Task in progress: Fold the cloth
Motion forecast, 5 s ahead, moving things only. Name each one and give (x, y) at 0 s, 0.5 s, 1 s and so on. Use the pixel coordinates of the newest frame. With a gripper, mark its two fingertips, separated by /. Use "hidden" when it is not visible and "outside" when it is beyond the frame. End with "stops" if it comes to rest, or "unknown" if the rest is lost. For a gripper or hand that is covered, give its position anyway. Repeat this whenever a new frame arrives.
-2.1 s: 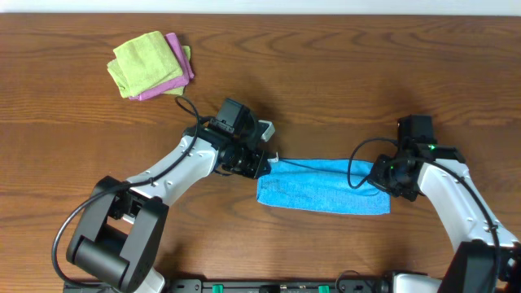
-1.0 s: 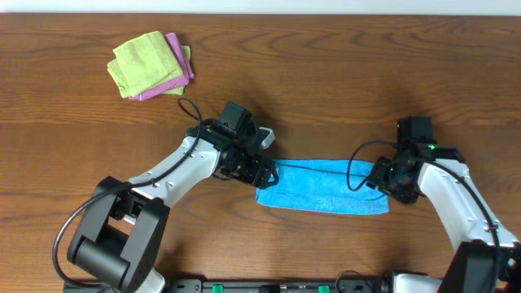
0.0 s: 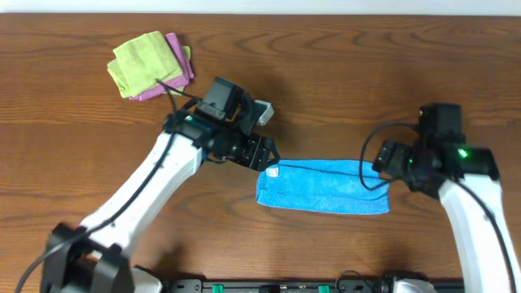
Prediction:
blue cloth: (323, 186) (323, 186) (323, 186) (323, 186) (323, 186) (323, 186) (323, 186) (321, 182) (317, 175) (313, 169) (308, 162)
robot's left gripper: (257, 151)/(278, 159) (249, 175)/(269, 183) (273, 184)/(274, 184) (272, 186)/(273, 186) (272, 186)/(273, 186) (265, 185)/(266, 185) (270, 182)/(271, 182) (268, 182)/(269, 183) (272, 172)/(272, 173) (262, 160)/(262, 160) (259, 157)/(260, 157)
robot's right gripper: (378, 161)/(418, 179) (379, 180)/(417, 199) (375, 194)/(375, 194) (356, 190)/(356, 190) (360, 193)/(360, 193) (362, 195)/(362, 195) (360, 195)/(360, 195) (357, 189)/(357, 189) (347, 181)/(347, 181) (339, 161)/(339, 161) (337, 154)/(337, 154)

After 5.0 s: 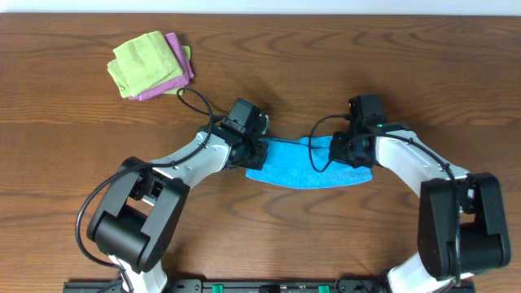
blue cloth: (309, 163) (304, 155) (303, 152) stops
robot's left gripper: (259, 158)/(260, 158) (249, 147)/(249, 147) (249, 146)/(250, 146) (249, 142)/(249, 142) (251, 127)/(252, 127) (247, 134)/(248, 135) (264, 160)/(264, 160) (267, 160)/(268, 160) (269, 147)/(269, 148) (260, 143)/(261, 143) (255, 141)/(256, 141)
robot's right gripper: (337, 155)/(337, 155) (337, 149)/(337, 149) (333, 142)/(333, 142) (332, 140)/(332, 140) (340, 135)/(340, 135) (366, 131)/(366, 131) (368, 176)/(368, 176) (382, 162)/(406, 177) (371, 158)/(388, 170) (362, 155)/(378, 164) (360, 156)/(375, 164)

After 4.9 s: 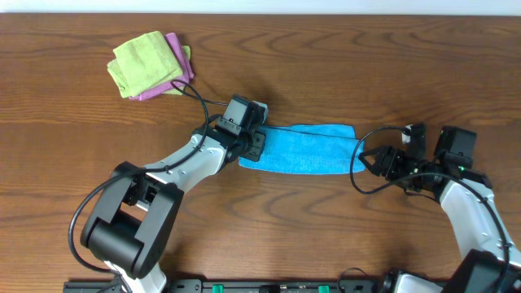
blue cloth: (302, 150) (302, 150) (302, 150) (302, 150) (302, 150) (302, 150) (302, 150) (301, 150) (302, 148) (296, 144) (288, 144)
robot's right gripper: (360, 156)/(375, 164) (360, 156)/(375, 164) (364, 157)/(379, 165) (364, 160)/(381, 169) (359, 155)/(375, 164) (354, 155)/(369, 163) (345, 148)/(358, 155) (344, 155)/(349, 158) (349, 155)/(349, 155) (332, 133)/(332, 133) (313, 135)/(313, 135)

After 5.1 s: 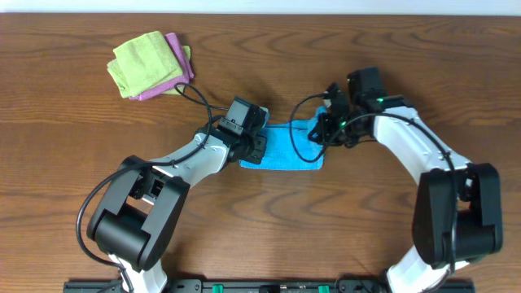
blue cloth: (286, 144) (281, 145) (278, 146) (275, 146) (272, 146) stops
robot's left gripper: (258, 147)/(258, 147) (258, 147)/(258, 147) (258, 146)/(258, 146) (244, 126)/(244, 126) (214, 109)/(215, 109) (193, 106)/(194, 106) stops
robot's right gripper: (308, 138)/(308, 138) (294, 144)/(294, 144) (285, 147)/(285, 147) (282, 147)/(282, 147) (270, 145)/(270, 145) (263, 144)/(263, 144) (255, 145)/(255, 145) (253, 144)/(253, 144) (253, 146)/(253, 146) (237, 147)/(267, 141) (236, 124)/(267, 119)

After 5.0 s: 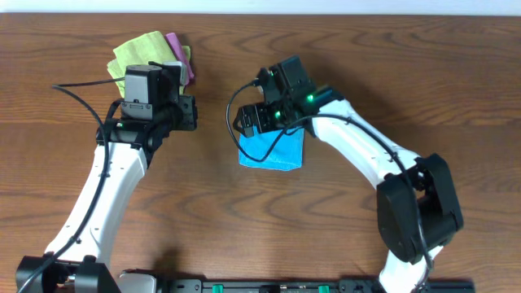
robot's left gripper: (191, 103)/(191, 103) (188, 114)/(190, 114) (175, 116)/(207, 114) (176, 129)/(207, 122) (188, 117)/(219, 115) (190, 114)/(222, 110) (185, 129)/(226, 134) (196, 162)/(234, 165) (197, 159)/(235, 162) (218, 149)/(253, 151) (222, 144)/(250, 143)
robot's right gripper: (236, 124)/(267, 119) (286, 108)/(327, 101) (300, 80)/(344, 75) (303, 84)/(347, 79) (307, 97)/(351, 90) (311, 105)/(355, 98) (334, 119)/(384, 116) (335, 153)/(381, 150) stops

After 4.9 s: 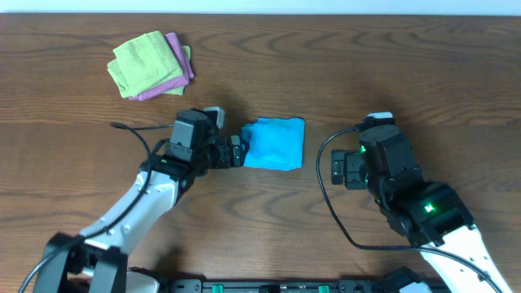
blue cloth: (271, 144) (271, 144) (271, 144) (272, 143) (272, 137) (256, 119) (229, 93) (202, 67) (185, 55) (176, 52) (166, 49)
robot's left gripper: (220, 146)/(249, 145) (230, 146)/(255, 146) (235, 146)/(258, 146) (244, 147)/(259, 145) (251, 152)/(252, 152) (254, 114)/(255, 114) (236, 85)/(237, 85) (195, 56)/(196, 56) (163, 40)/(163, 40) (144, 42)/(144, 42) (150, 48)/(150, 48)

